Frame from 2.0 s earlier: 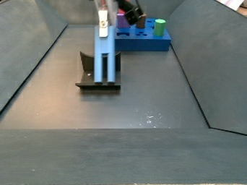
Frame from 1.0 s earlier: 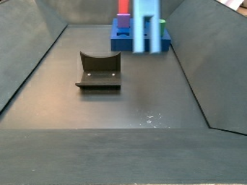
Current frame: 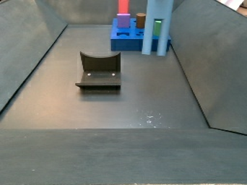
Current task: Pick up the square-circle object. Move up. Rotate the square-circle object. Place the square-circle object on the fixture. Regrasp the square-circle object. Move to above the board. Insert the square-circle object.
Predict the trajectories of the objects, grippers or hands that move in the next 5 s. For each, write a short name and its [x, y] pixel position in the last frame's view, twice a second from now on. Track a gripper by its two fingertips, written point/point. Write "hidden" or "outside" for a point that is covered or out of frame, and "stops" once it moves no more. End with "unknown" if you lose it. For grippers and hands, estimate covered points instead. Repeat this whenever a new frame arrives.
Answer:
light blue two-pronged square-circle peg: [158, 22] [158, 23] [159, 22] [159, 22] [159, 22] [159, 22] [158, 32] [155, 51] [154, 54] stops
gripper: [160, 1]/outside outside outside outside outside outside [168, 13]/[153, 13] [163, 39]/[149, 39] [162, 41]/[148, 41] [162, 41]/[148, 41] [170, 36]/[140, 35]

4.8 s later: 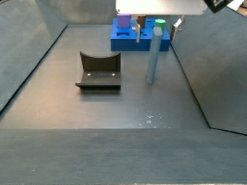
gripper: [169, 41]/[140, 41] [174, 23]/[142, 22] [175, 16]/[143, 17] [171, 14]/[146, 19] [166, 13]/[151, 21] [161, 12]/[157, 22] [156, 12]/[163, 22] [151, 12]/[170, 22] [147, 13]/[174, 21] [144, 14]/[176, 20] [143, 16]/[177, 18]

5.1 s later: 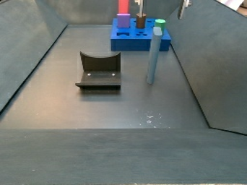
light blue two-pronged square-circle peg: [154, 55] [154, 55] [155, 55] [157, 43] [160, 23] [162, 4] hidden hidden hidden hidden hidden
gripper: [143, 16]/[176, 18] [143, 23]/[176, 23] [141, 44]/[170, 44] [149, 35]/[163, 35] [153, 8]/[168, 8] outside outside outside outside outside outside

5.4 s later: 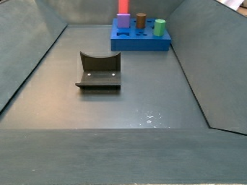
light blue two-pronged square-circle peg: hidden hidden [145, 0] [148, 1] [153, 2] [156, 4] [156, 5] [155, 6] [154, 8] [154, 9] [155, 11]
gripper: outside outside outside outside outside outside outside outside outside outside outside/[159, 2]

